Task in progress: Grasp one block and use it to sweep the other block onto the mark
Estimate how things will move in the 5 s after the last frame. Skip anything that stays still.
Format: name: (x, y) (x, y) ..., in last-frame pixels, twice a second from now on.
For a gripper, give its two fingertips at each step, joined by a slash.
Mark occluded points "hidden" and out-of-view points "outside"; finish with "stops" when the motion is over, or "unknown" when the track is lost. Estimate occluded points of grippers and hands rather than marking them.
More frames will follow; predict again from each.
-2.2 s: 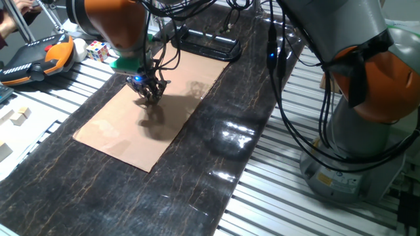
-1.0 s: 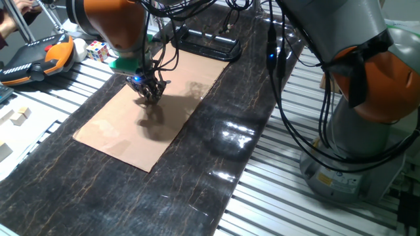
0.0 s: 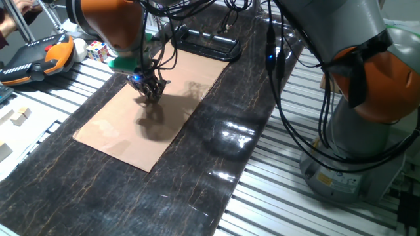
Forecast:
small wooden block: (152, 98) (153, 98) (154, 96) (154, 94) (155, 93) (156, 92) (157, 91) (159, 90) (160, 88) stops
small wooden block: (156, 94) (156, 94) (157, 92) (158, 91) (158, 89) (159, 88) (160, 87) (162, 86) (164, 84) stops
gripper: (150, 95)/(155, 96) (150, 95)/(155, 96) (151, 94)/(156, 95) (152, 93)/(157, 94) (153, 91)/(158, 93) (154, 90)/(159, 91) (155, 89)/(160, 90) (156, 88)/(161, 89) (157, 87)/(162, 88) (159, 86)/(164, 87) (160, 85)/(165, 86)

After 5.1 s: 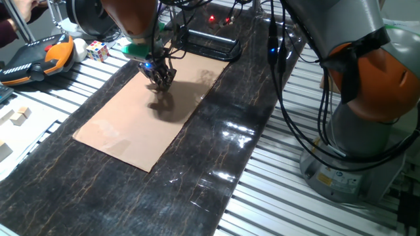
gripper: (160, 84)/(165, 86) (161, 84)/(166, 85) (162, 83)/(167, 84) (162, 83)/(167, 84) (161, 83)/(166, 85) (153, 81)/(168, 85) (147, 79)/(164, 83) (144, 79)/(156, 81) (153, 78)/(153, 78) (159, 71)/(159, 71) (163, 68)/(163, 68)

